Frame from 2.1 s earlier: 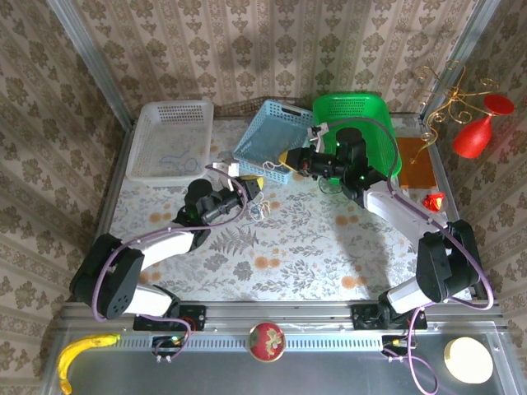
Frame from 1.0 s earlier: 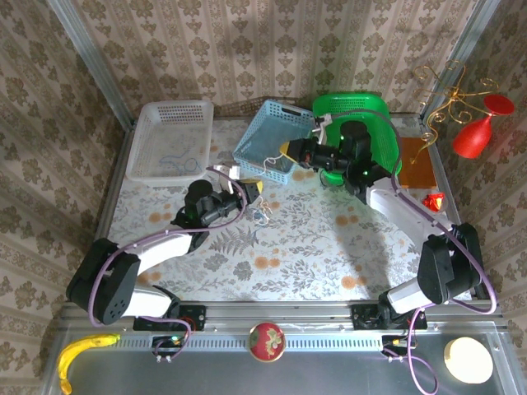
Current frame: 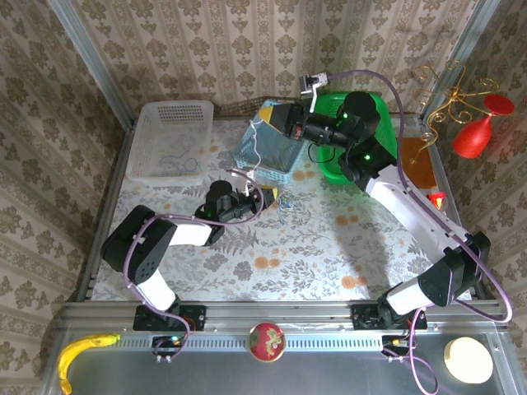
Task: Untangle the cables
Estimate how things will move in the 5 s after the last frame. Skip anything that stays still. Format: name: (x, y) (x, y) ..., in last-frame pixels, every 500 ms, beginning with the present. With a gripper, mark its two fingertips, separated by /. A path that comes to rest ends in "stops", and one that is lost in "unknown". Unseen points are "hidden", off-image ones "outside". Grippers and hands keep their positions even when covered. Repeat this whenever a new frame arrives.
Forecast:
white cable: (256, 145) (307, 128) (334, 147) (338, 157) stops
robot's left gripper: (272, 188)/(277, 190) (264, 184)/(273, 187) (249, 186)/(265, 191) (245, 190)/(264, 194) (243, 189)/(265, 194) (236, 192)/(260, 194) (214, 183)/(238, 179) (222, 185)/(246, 183) (257, 209)/(275, 211) (272, 206)/(282, 208) (278, 207)/(283, 208)
robot's right gripper: (260, 113)/(260, 113) (302, 90)/(302, 91) (352, 93)/(353, 93) (341, 119)/(353, 124) (306, 127)/(319, 130) (277, 191)/(290, 190) (277, 217)/(288, 215) (286, 211)/(296, 210) (299, 199)/(308, 200) (300, 193)/(309, 194) (301, 194)/(310, 195)

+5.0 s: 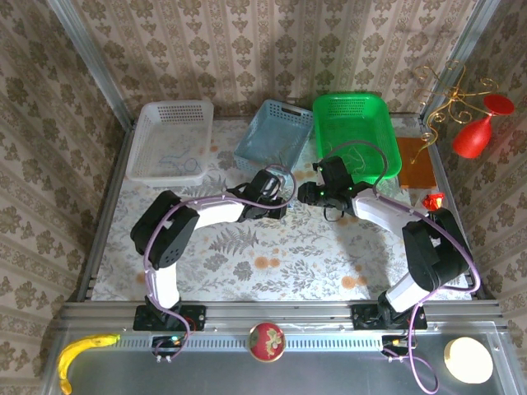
blue cable: (284, 205) (284, 204) (283, 202) (280, 196) (276, 202) (276, 203) (277, 205) (276, 204) (275, 206) (281, 198) (279, 195)
yellow cable: (285, 202) (285, 202) (284, 201) (280, 197) (277, 203) (277, 206) (277, 208) (277, 207) (275, 210) (280, 208) (278, 205)
white cable: (285, 202) (285, 202) (284, 201) (282, 198) (278, 204) (278, 206) (278, 209) (277, 208) (275, 211) (281, 211) (280, 207)
robot's left gripper: (278, 207)/(283, 208) (278, 209)/(283, 210) (278, 209)/(279, 209) (277, 199)/(277, 199) (271, 208)/(271, 208) (272, 210)/(272, 210) (271, 209)/(274, 210) (267, 215)/(268, 215) (272, 204)/(272, 204) (276, 193)/(276, 193) (278, 184)/(278, 184)
robot's right gripper: (301, 194)/(310, 195) (301, 193)/(309, 194) (297, 192)/(306, 194) (289, 192)/(299, 194) (289, 191)/(299, 193) (279, 200)/(289, 202) (281, 209)/(281, 210) (283, 209)/(284, 209) (285, 207)/(294, 210) (290, 195)/(302, 195) (280, 190)/(292, 189)

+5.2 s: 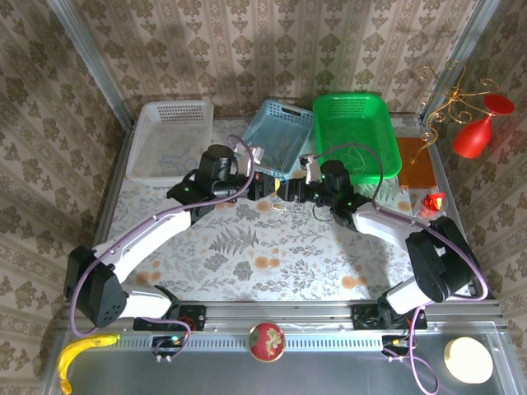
blue cable: (278, 194) (273, 177) (267, 158) (243, 127) (196, 111) (177, 145) (185, 161) (187, 165) hidden (187, 165) (187, 165)
yellow cable: (278, 203) (272, 205) (267, 207) (265, 206) stops
white cable: (279, 206) (276, 212) (273, 218) (270, 221) stops
robot's left gripper: (278, 183)/(279, 183) (274, 163)/(275, 163) (258, 128)/(258, 128) (230, 94)/(230, 94) (181, 78)/(181, 78) (162, 96)/(163, 95) (168, 124)/(172, 121) (165, 126)/(184, 116) (203, 157)/(224, 153) (201, 162)/(223, 156) (204, 172)/(225, 165)
robot's right gripper: (276, 185)/(287, 183) (278, 183)/(280, 183) (281, 204)/(283, 204) (285, 206)/(287, 206) (288, 211)/(292, 211) (284, 200)/(295, 200) (274, 190)/(286, 189) (271, 200)/(282, 199) (264, 196)/(273, 195) (262, 198)/(270, 197) (266, 195)/(267, 195)

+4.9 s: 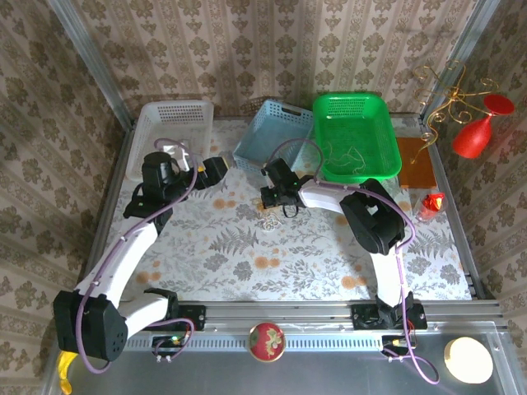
yellow cable: (263, 207) (263, 197) (263, 186) (262, 176) (261, 168) (261, 166) (268, 166) (279, 162) (279, 153) (274, 142) (275, 149)
robot's left gripper: (203, 168)/(225, 162) (209, 182)/(230, 176) (236, 193)/(251, 190) (250, 180)/(257, 176) (256, 176)/(260, 172) (260, 178)/(263, 175) (261, 175)/(261, 175) (248, 184)/(248, 184) (234, 185)/(241, 183) (222, 196)/(238, 192) (226, 196)/(247, 193)
robot's right gripper: (266, 197)/(267, 197) (266, 183)/(266, 182) (267, 178)/(267, 178) (269, 171)/(270, 171) (271, 166)/(271, 166) (270, 164)/(271, 165) (275, 163)/(276, 163) (298, 148)/(299, 148) (295, 143)/(296, 143) (290, 121)/(290, 121) (275, 129)/(288, 132)

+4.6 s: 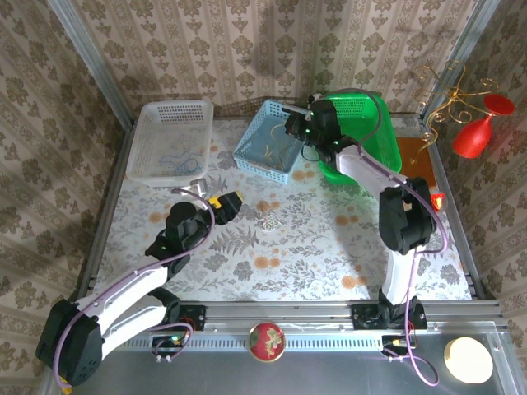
yellow cable: (274, 142) (275, 150) (275, 158) stops
robot's left gripper: (222, 196)/(238, 192) (226, 196)/(248, 193) (227, 208)/(250, 203) (226, 210)/(249, 205) (227, 208)/(250, 203) (229, 210)/(252, 205) (231, 213)/(255, 208) (242, 212)/(263, 214) (242, 222)/(260, 225) (240, 212)/(261, 214) (242, 215)/(262, 217)
robot's right gripper: (289, 121)/(290, 121) (275, 131)/(287, 134) (269, 195)/(282, 194) (279, 223)/(292, 222) (277, 223)/(284, 222) (283, 205)/(283, 205) (275, 209)/(285, 211) (278, 208)/(288, 210) (278, 212)/(288, 215) stops

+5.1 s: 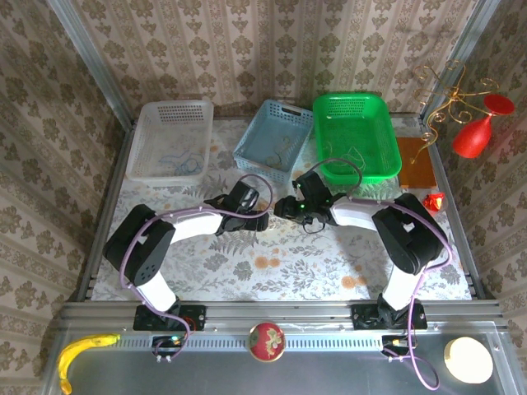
robot's left gripper: (242, 218)/(263, 220) (243, 218)/(263, 221) (243, 218)/(263, 221) (244, 220)/(265, 223) (230, 206)/(255, 205) (227, 205)/(252, 202) (228, 203)/(253, 200) (228, 203)/(253, 200) (231, 210)/(255, 207) stops
robot's right gripper: (276, 212)/(286, 215) (275, 213)/(285, 217) (274, 211)/(276, 213) (281, 209)/(281, 210) (278, 207)/(286, 212) (272, 214)/(281, 220) (269, 213)/(276, 218) (276, 211)/(277, 211) (279, 205)/(280, 206) (274, 219)/(282, 221) (275, 218)/(276, 218)

